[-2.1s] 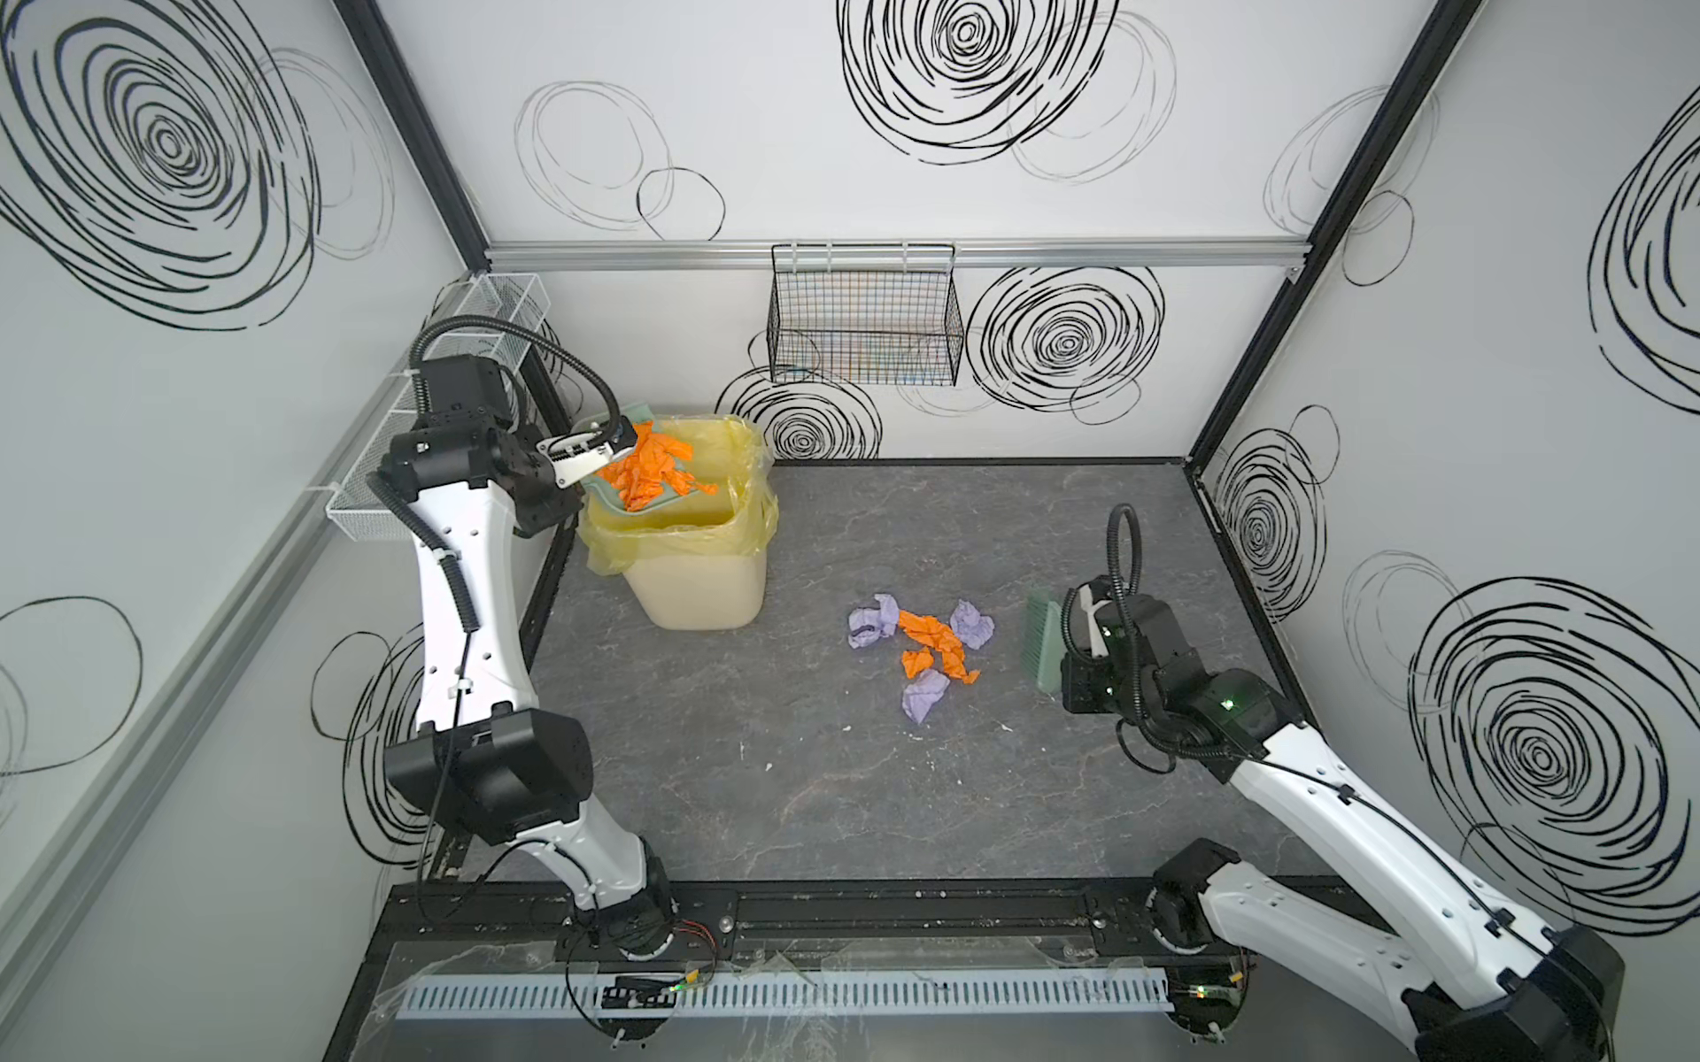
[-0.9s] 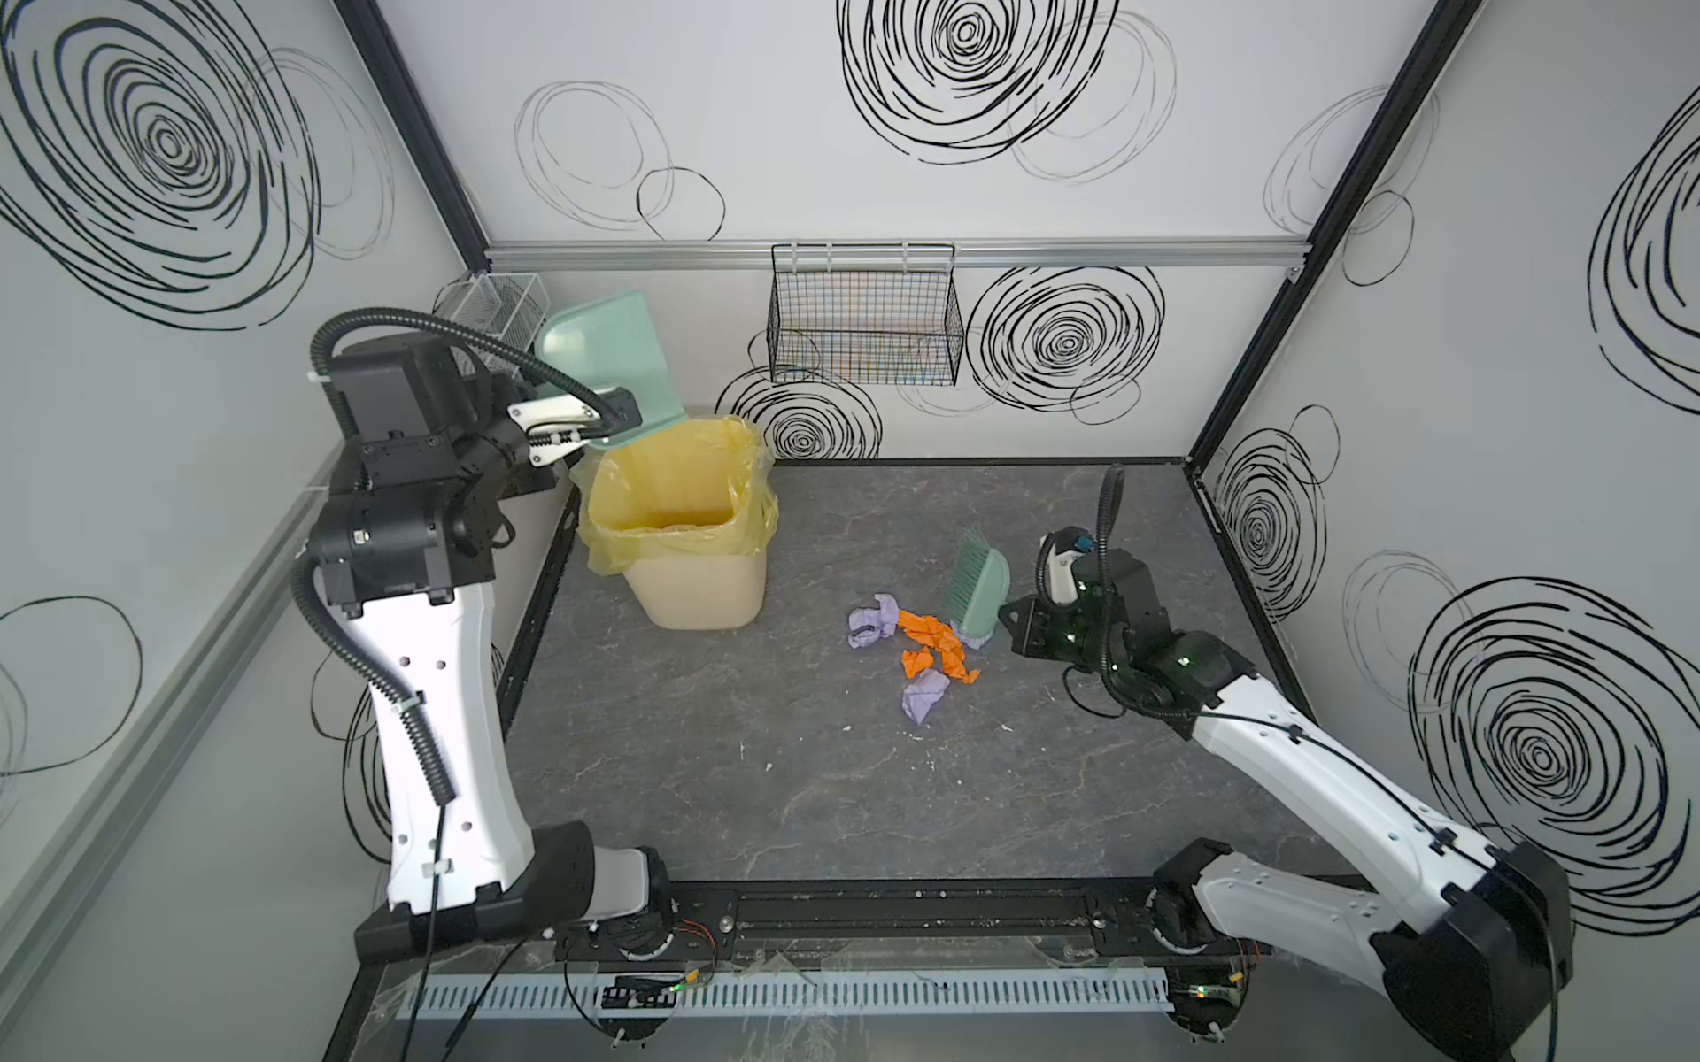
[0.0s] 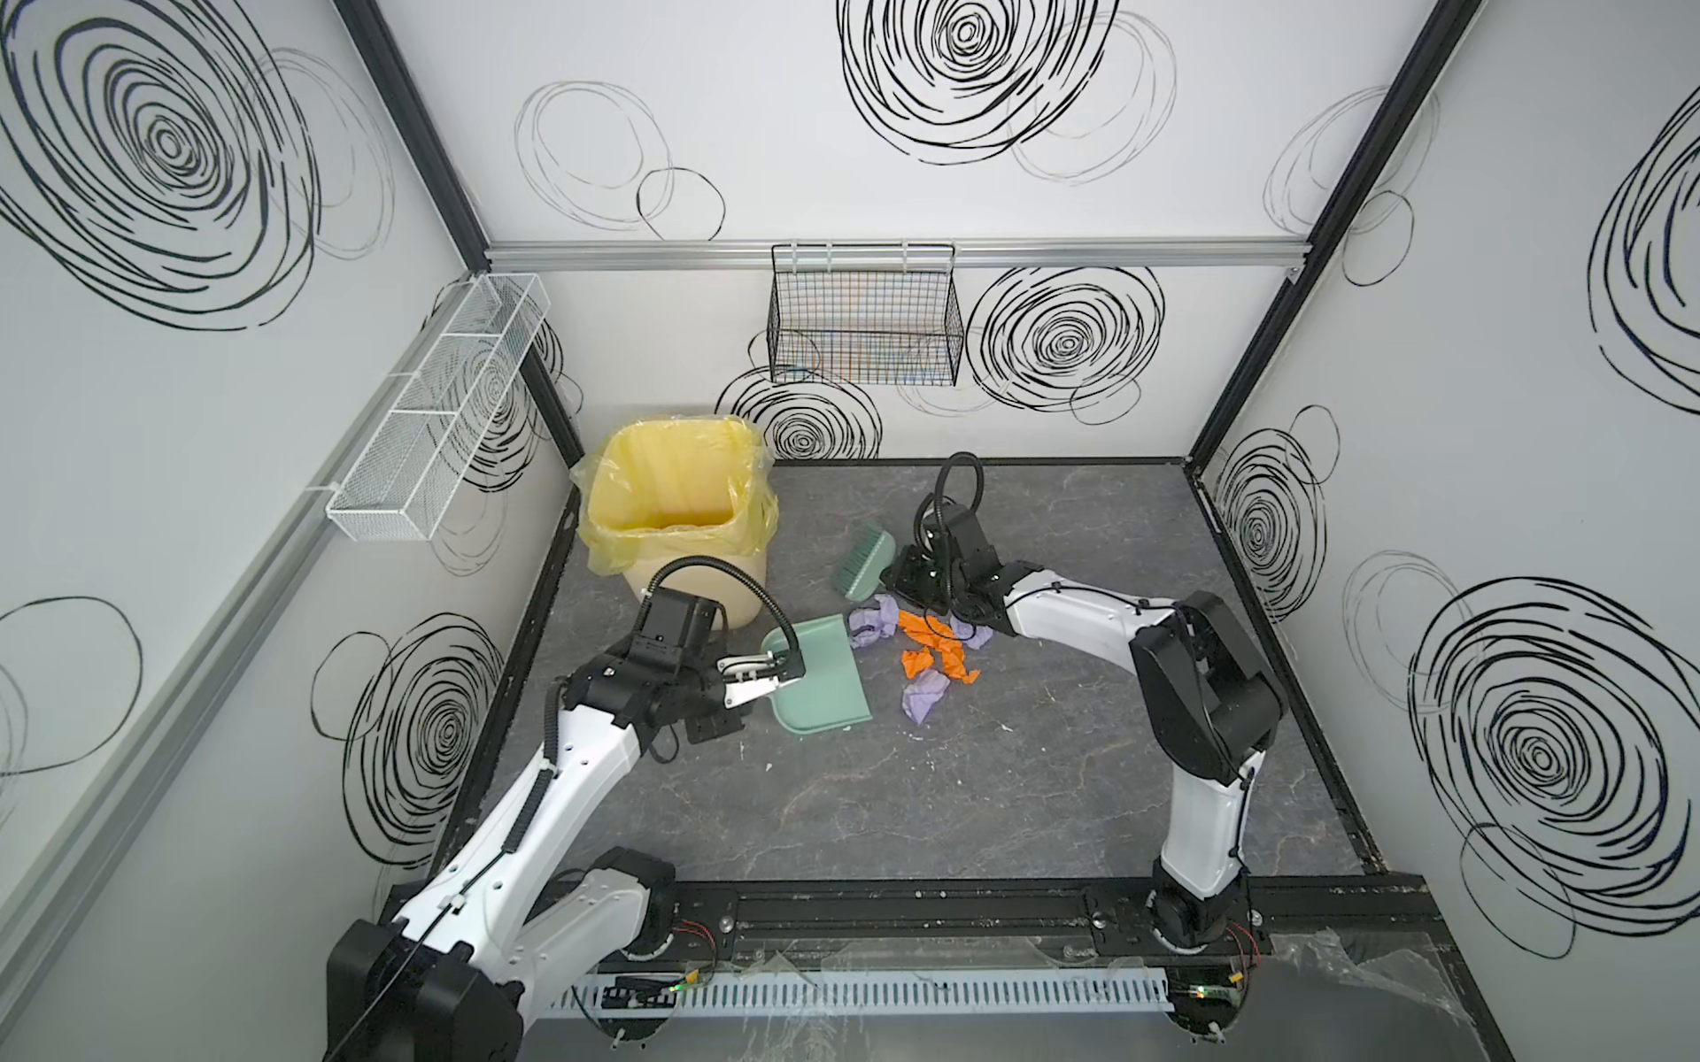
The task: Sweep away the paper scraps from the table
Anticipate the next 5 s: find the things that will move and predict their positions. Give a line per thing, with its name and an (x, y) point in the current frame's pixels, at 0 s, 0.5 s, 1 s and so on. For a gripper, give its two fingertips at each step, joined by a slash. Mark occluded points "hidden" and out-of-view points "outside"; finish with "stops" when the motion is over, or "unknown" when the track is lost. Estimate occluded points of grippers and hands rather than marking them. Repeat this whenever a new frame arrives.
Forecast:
green dustpan: (805, 677) (819, 669) (823, 678) (832, 692) (841, 700) (851, 693) (859, 696) (863, 696) (863, 698) (856, 711) (855, 720)
green hand brush: (871, 566) (916, 594) (974, 581) hidden hidden (987, 643) (941, 664) (917, 659) (944, 621) (993, 648) (972, 706)
purple paper scrap: (871, 621) (911, 646) (926, 660) (914, 663) (906, 666) (911, 667) (905, 677) (864, 696) (866, 696) (863, 710) (858, 720)
purple paper scrap: (924, 696) (928, 701) (931, 709) (930, 712) (930, 712) (929, 712) (918, 715) (861, 717) (863, 719) (856, 734) (850, 743)
purple paper scrap: (970, 624) hidden hidden (983, 613) (983, 613) hidden hidden hidden (903, 653) (901, 668) (900, 674)
large orange paper scrap: (930, 640) (959, 658) (980, 661) (980, 656) (980, 659) (975, 680) (953, 699) (896, 703) (900, 699) (896, 713) (890, 722)
small orange paper scrap: (956, 666) (979, 687) (993, 696) (993, 696) (993, 696) (992, 700) (981, 714) (950, 731) (943, 735) (940, 745) (940, 749)
robot's left gripper: (745, 680)/(749, 699) (762, 673)/(767, 692) (767, 679)/(771, 697) (783, 700)/(786, 718) (788, 699)/(791, 717) (800, 694)/(803, 712) (809, 693)/(812, 711) (812, 693)/(816, 710) (816, 696)/(820, 713) (808, 708)/(810, 726) (804, 713)/(805, 732)
robot's right gripper: (883, 574)/(886, 575) (935, 619)/(938, 620) (983, 601)/(986, 602) (1041, 576)/(1045, 576) (1049, 594)/(1054, 593) (1001, 629)/(1004, 627) (960, 658)/(963, 656) (925, 678)/(929, 676) (961, 650)/(965, 648) (1021, 677)/(1025, 676) (1003, 742)/(1008, 741)

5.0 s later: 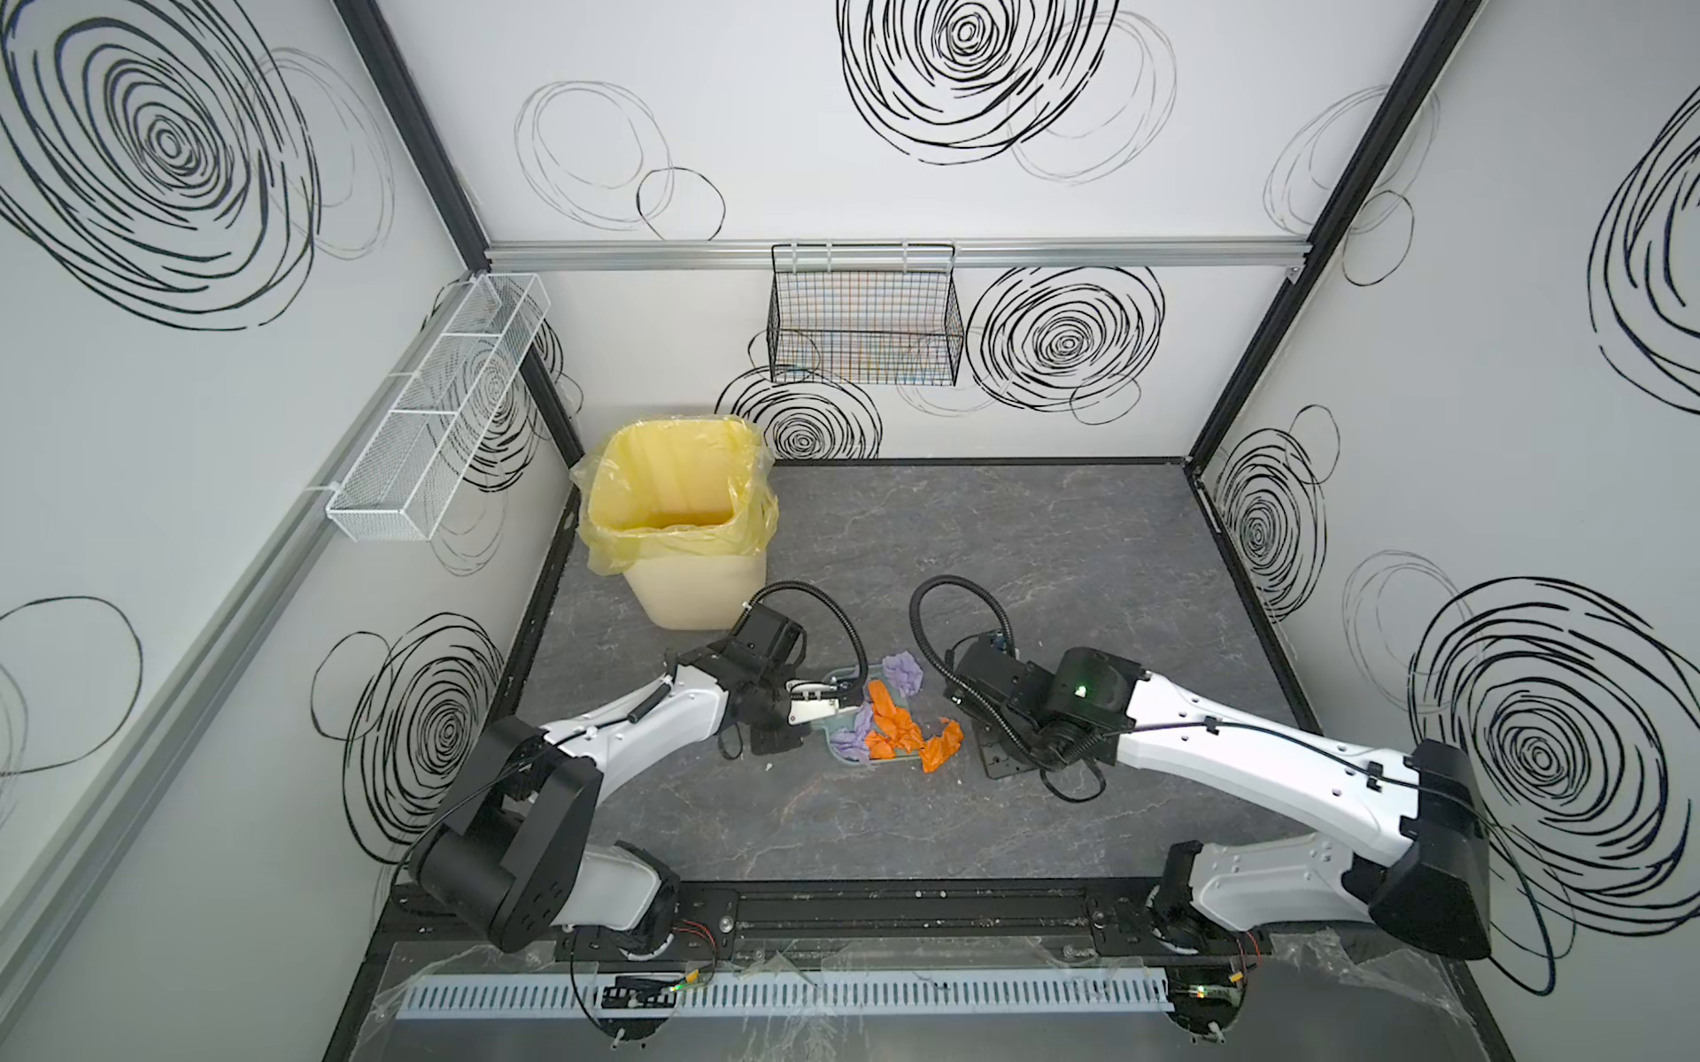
green dustpan: (855, 720) (859, 722) (863, 722) (863, 722) (863, 722) (862, 718) (867, 712) (872, 703) (873, 698) (872, 690) (874, 663)
green hand brush: (972, 706) (944, 721) (937, 714) (946, 693) (943, 648) (925, 635) (906, 670) (909, 682) (932, 676) (977, 661) (1040, 646)
purple paper scrap: (858, 720) (861, 720) (861, 722) (863, 722) (863, 721) (861, 716) (860, 710) (858, 705) (861, 698) (862, 688) (868, 653)
purple paper scrap: (850, 743) (850, 744) (853, 746) (853, 746) (853, 745) (853, 740) (856, 734) (859, 726) (863, 722) (864, 714) (868, 687)
purple paper scrap: (900, 674) (897, 680) (894, 680) (902, 680) (908, 679) (906, 674) hidden hidden hidden (903, 654) (913, 618)
large orange paper scrap: (890, 722) (892, 722) (888, 722) (892, 720) (892, 718) (892, 714) (889, 712) (887, 709) (896, 701) (902, 695) (910, 663)
small orange paper scrap: (940, 749) (914, 745) (900, 736) (908, 738) (908, 736) (907, 730) (911, 731) (908, 730) (913, 716) (933, 700) (952, 693)
robot's left gripper: (804, 713)/(805, 732) (806, 715)/(808, 734) (809, 718)/(811, 736) (809, 718)/(811, 736) (808, 718)/(810, 736) (807, 715)/(809, 732) (811, 708)/(814, 726) (816, 703)/(819, 720) (819, 700)/(822, 717) (818, 700)/(822, 716) (822, 667)/(826, 685)
robot's right gripper: (1003, 742)/(1008, 741) (949, 736)/(953, 735) (948, 727)/(952, 727) (975, 720)/(979, 719) (985, 660)/(989, 659) (945, 656)/(949, 655) (919, 685)/(923, 684) (925, 685)/(930, 684) (950, 677)/(955, 676) (1000, 663)/(1005, 662) (1061, 675)/(1066, 674)

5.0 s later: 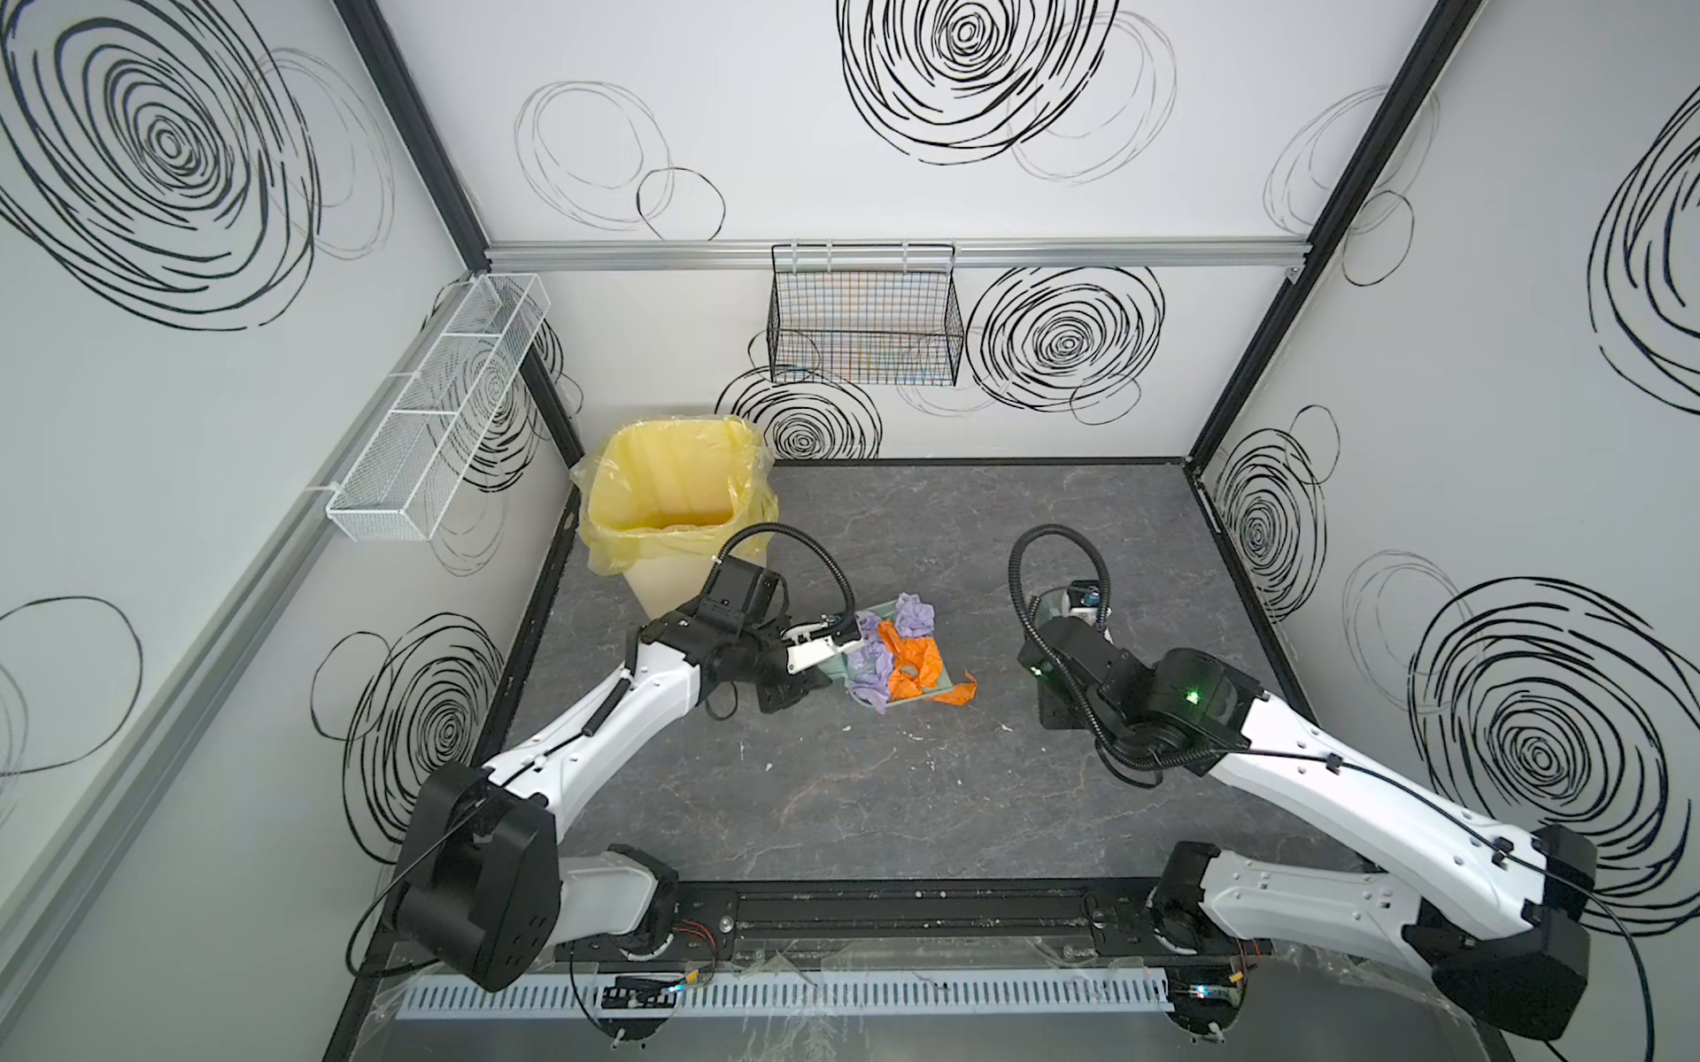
green dustpan: (874, 661) (832, 548) (730, 466) (663, 452) (631, 457) (621, 433) (619, 393) (770, 563) (819, 669) (841, 693) (853, 694)
green hand brush: (1044, 645) (1055, 647) (1055, 650) (1043, 653) (1032, 656) (1031, 656) (1031, 656) (1023, 650) (996, 650) (987, 653) (977, 655)
purple paper scrap: (869, 650) (813, 542) (713, 459) (640, 452) (627, 478) (632, 491) hidden hidden hidden hidden hidden
purple paper scrap: (869, 685) (820, 579) (723, 490) (646, 475) (631, 497) (643, 510) hidden hidden hidden hidden hidden
purple paper scrap: (914, 616) (867, 505) (764, 424) (687, 415) (673, 444) (680, 459) hidden hidden hidden hidden hidden
large orange paper scrap: (911, 661) (869, 550) (771, 465) (691, 453) (669, 479) (672, 489) hidden hidden hidden hidden hidden
robot's left gripper: (821, 664)/(826, 682) (777, 565)/(784, 584) (670, 482)/(679, 499) (583, 466)/(591, 484) (576, 463)/(579, 483) (558, 439)/(560, 460) (526, 390)/(532, 413) (716, 594)/(718, 615) (765, 695)/(767, 714) (786, 699)/(788, 717) (804, 691)/(805, 709)
robot's right gripper: (1063, 675)/(1068, 675) (1064, 687)/(1069, 687) (1057, 687)/(1062, 687) (1050, 690)/(1054, 690) (1039, 692)/(1043, 691) (1040, 692)/(1044, 692) (1040, 692)/(1044, 692) (1038, 684)/(1043, 684) (1033, 678)/(1037, 677) (1022, 678)/(1026, 677) (1009, 679)/(1014, 679)

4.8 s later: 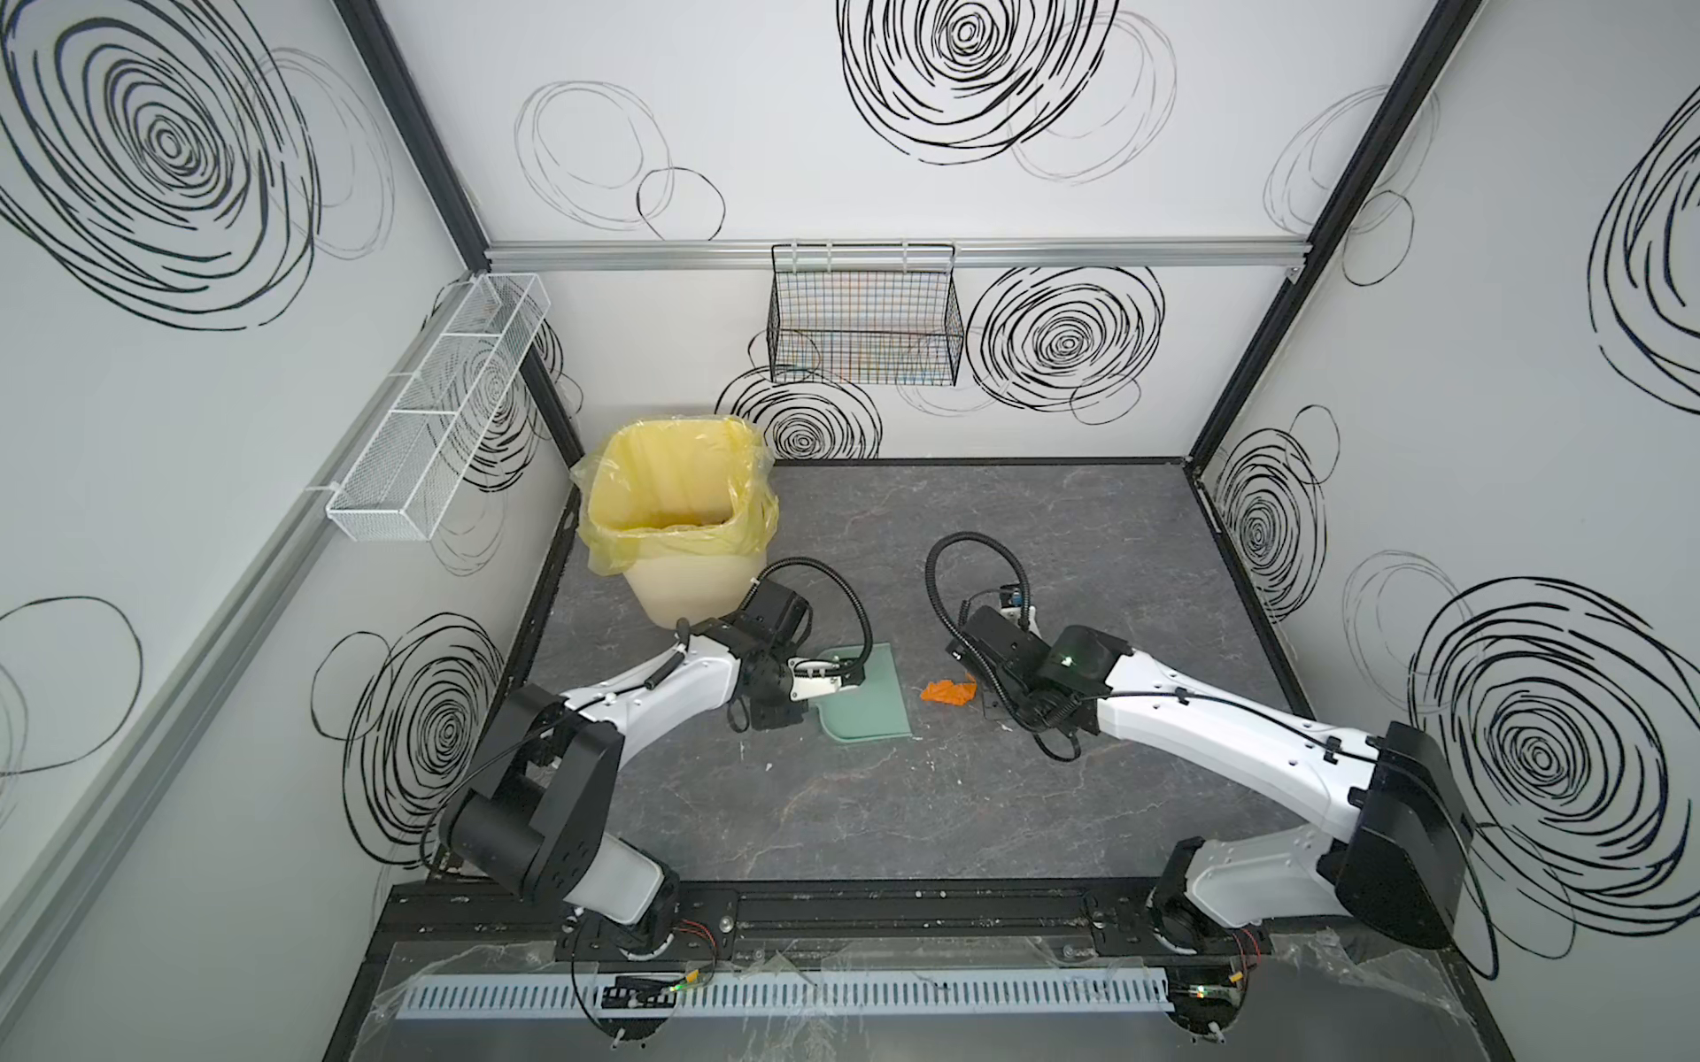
green dustpan: (847, 693) (861, 696) (867, 698) (871, 635) (761, 483) (650, 449) (617, 444) (616, 392) (793, 537) (869, 635) (883, 667)
green hand brush: (985, 653) (964, 658) (953, 636) (989, 638) (1007, 644) (1009, 643) (1011, 647) (1014, 650) (1076, 580) (1070, 588) (1050, 608)
small orange paper scrap: (948, 693) (943, 693) (885, 717) (878, 661) (773, 513) (659, 483) (650, 481) hidden hidden hidden hidden
robot's left gripper: (798, 691)/(799, 709) (808, 692)/(809, 710) (814, 693)/(815, 711) (821, 655)/(823, 673) (700, 487)/(707, 506) (570, 453)/(576, 473) (549, 434)/(549, 456) (546, 405)/(547, 427) (736, 526)/(740, 548) (818, 658)/(822, 675) (831, 668)/(836, 689)
robot's right gripper: (1014, 678)/(1019, 677) (990, 688)/(994, 687) (955, 670)/(959, 669) (1007, 666)/(1012, 666) (1023, 672)/(1027, 673) (1025, 669)/(1030, 669) (1023, 673)/(1028, 673) (1027, 679)/(1031, 679) (1079, 600)/(1082, 601) (1077, 602)/(1079, 604) (1062, 628)/(1064, 631)

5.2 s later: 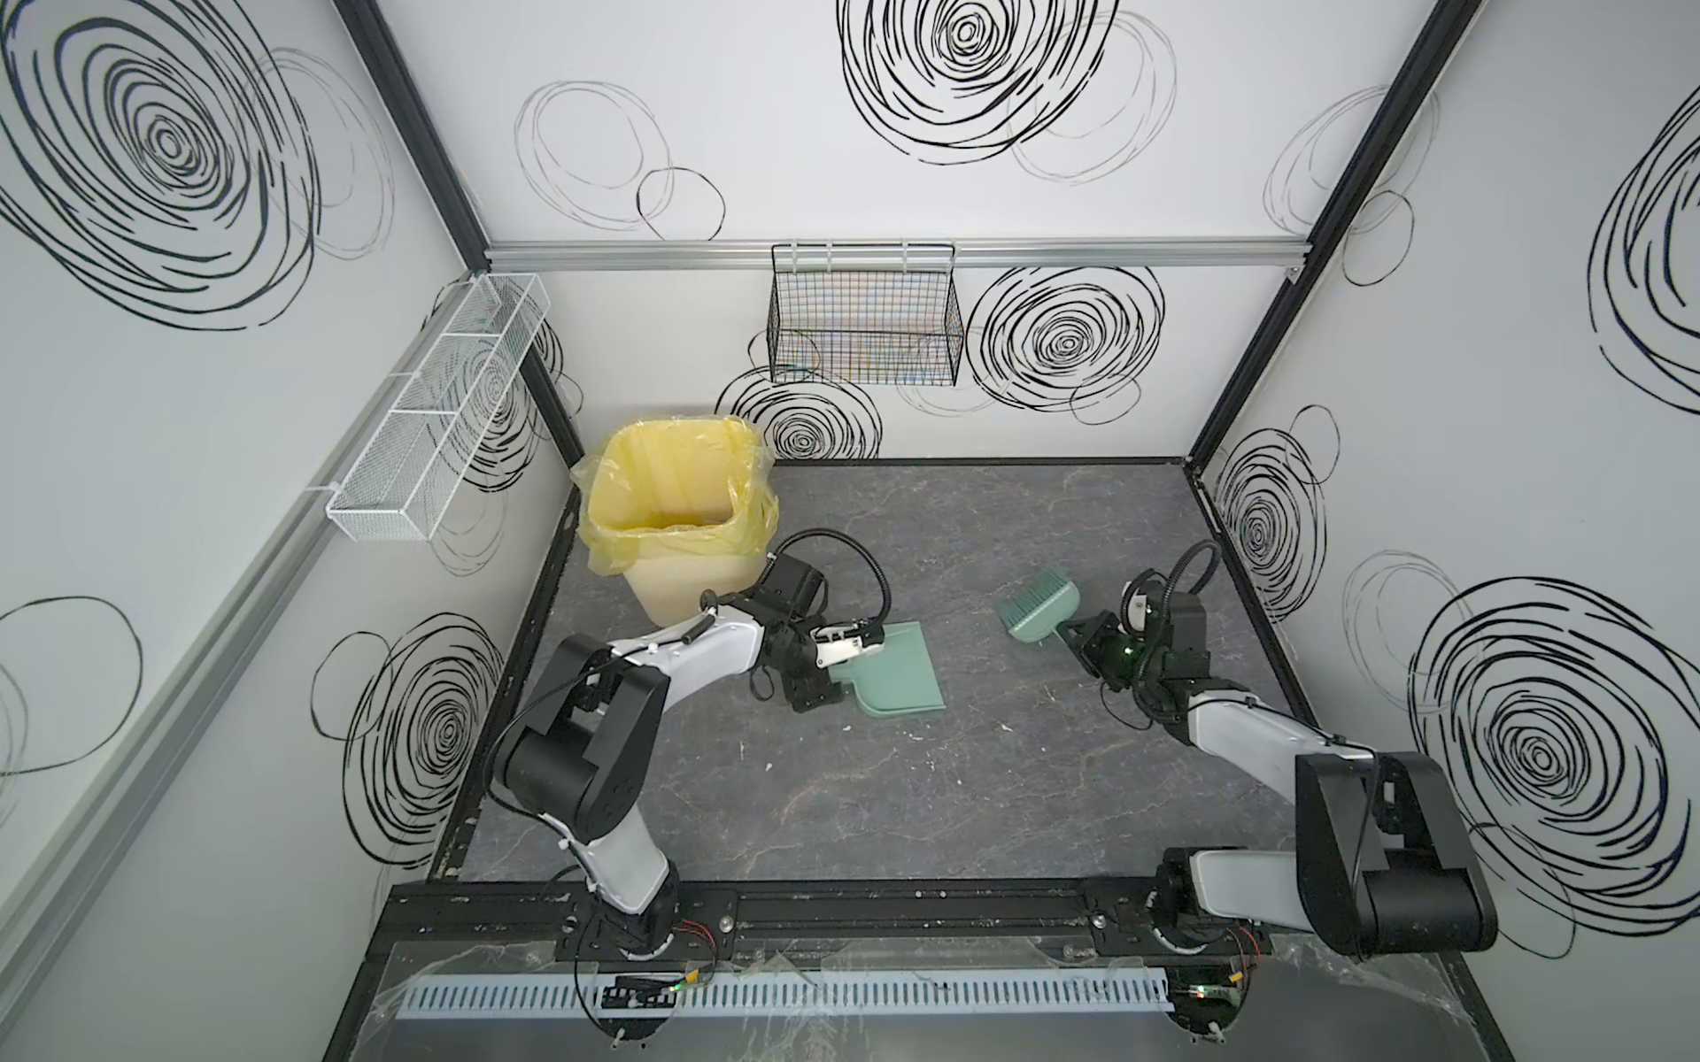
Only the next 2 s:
robot's left gripper: (828, 652)/(839, 699) (778, 557)/(806, 619) (705, 578)/(747, 621) (700, 623)/(755, 647) (687, 605)/(749, 616)
robot's right gripper: (1060, 627)/(1062, 629) (1058, 639)/(1072, 653) (1076, 654)/(1108, 677) (1140, 611)/(1206, 640) (1144, 622)/(1214, 647)

